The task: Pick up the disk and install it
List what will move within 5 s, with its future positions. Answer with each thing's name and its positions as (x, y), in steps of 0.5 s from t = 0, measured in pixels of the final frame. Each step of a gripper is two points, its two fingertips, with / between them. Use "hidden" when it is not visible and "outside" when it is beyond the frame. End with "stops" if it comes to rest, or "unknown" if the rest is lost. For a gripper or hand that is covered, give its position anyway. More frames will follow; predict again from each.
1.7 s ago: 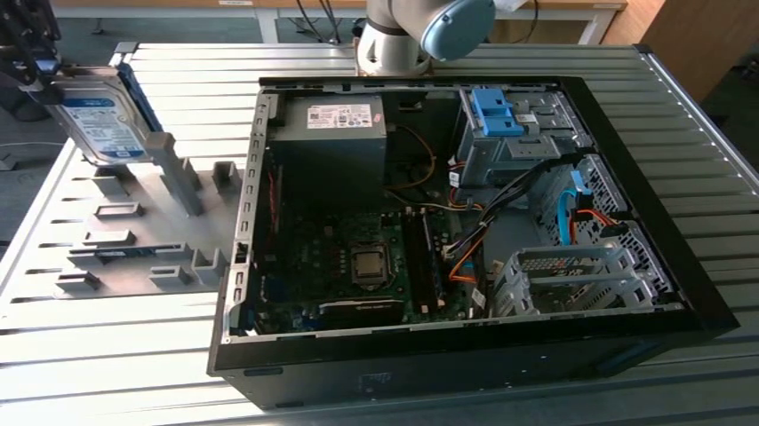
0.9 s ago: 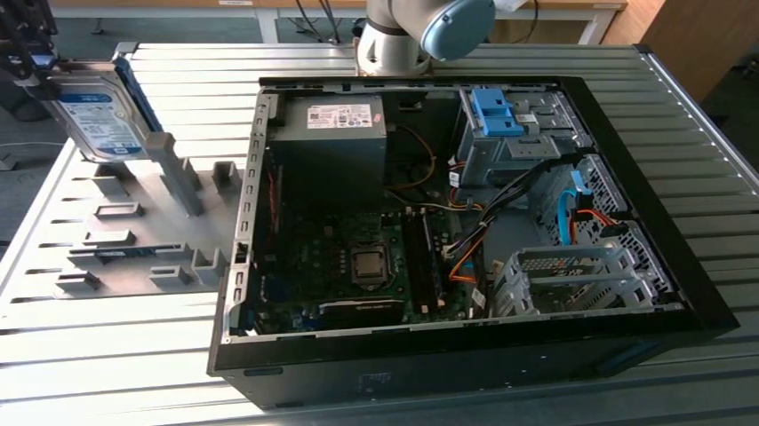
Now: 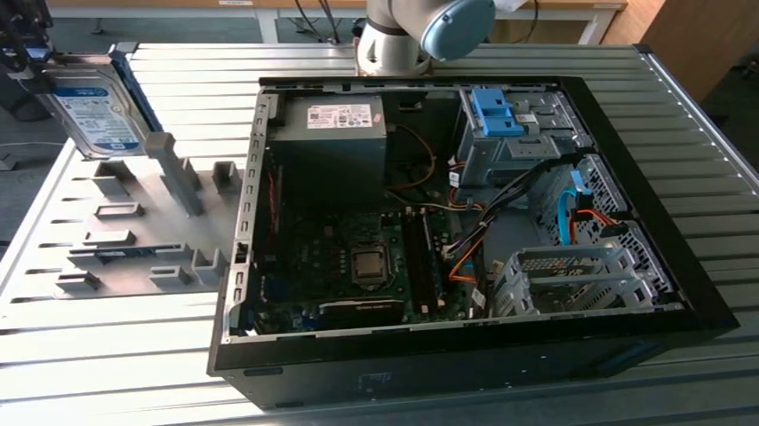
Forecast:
hard disk in blue caddy: (98, 106) (97, 104) (96, 101) (94, 99) (93, 97) (92, 94) (91, 92) (90, 90) stops
gripper: (59, 77)/(49, 92) (56, 74)/(47, 89) (54, 71)/(45, 86) (53, 69)/(43, 84) (51, 66)/(41, 81) (49, 64)/(39, 79) (47, 61)/(37, 76) (45, 59)/(35, 74) stops

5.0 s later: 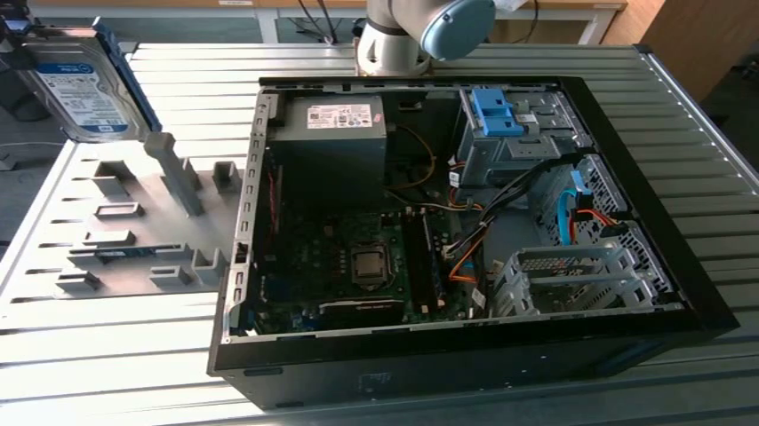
hard disk in blue caddy: (88, 85) (84, 80) (81, 74) (77, 69) (74, 64) (71, 58) (66, 51) (63, 43) stops
gripper: (42, 54)/(31, 69) (41, 52)/(30, 67) (38, 48)/(27, 63) (32, 40)/(21, 55) (25, 30)/(13, 45) (18, 20)/(5, 35) (11, 11)/outside (3, 0)/outside outside stops

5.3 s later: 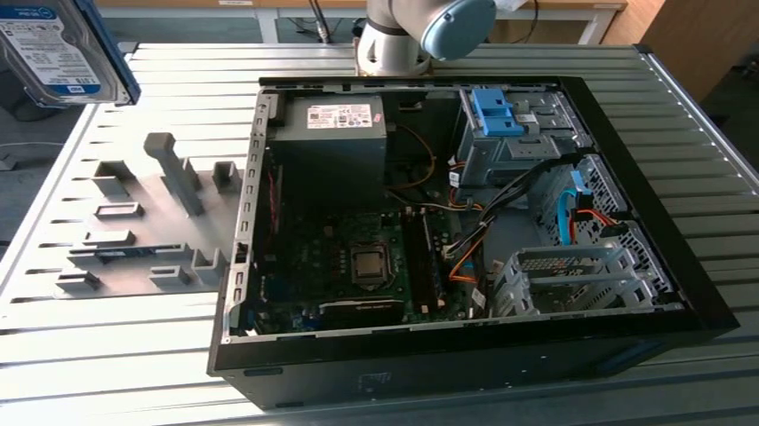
hard disk in blue caddy: (59, 40) (56, 37) (49, 26) (40, 13) (29, 2) (26, 0) (25, 0) (24, 0) (23, 0) (28, 0) (42, 0)

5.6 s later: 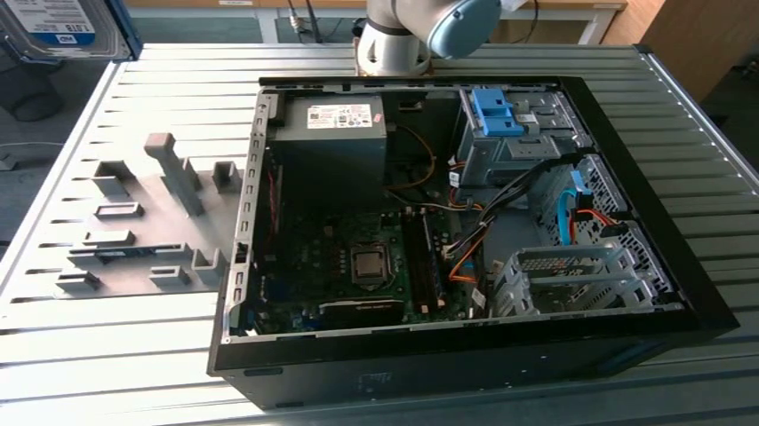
hard disk in blue caddy: (58, 0) (64, 0) (70, 0) (76, 0) (82, 0) (89, 0) (93, 0) (95, 0) (97, 0) (100, 0) (104, 0)

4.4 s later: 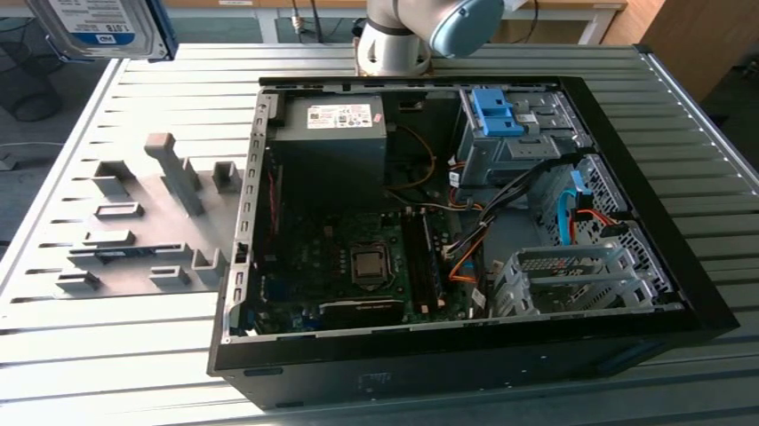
hard disk in blue caddy: (98, 0) (103, 0) (107, 0) (111, 0) (114, 1) (117, 2) (119, 3) (122, 5) (128, 5) (142, 5) (161, 5)

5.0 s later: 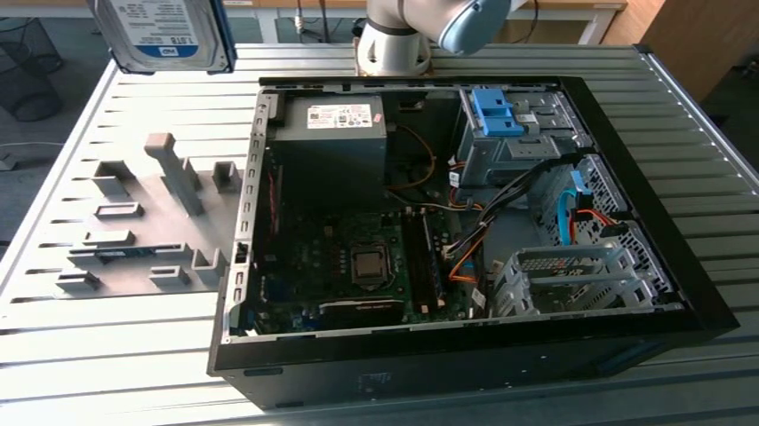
hard disk in blue caddy: (161, 5) (178, 4) (190, 4) (198, 4) (201, 4) (205, 4) (208, 4) (211, 4) (215, 4) (222, 4) (230, 4)

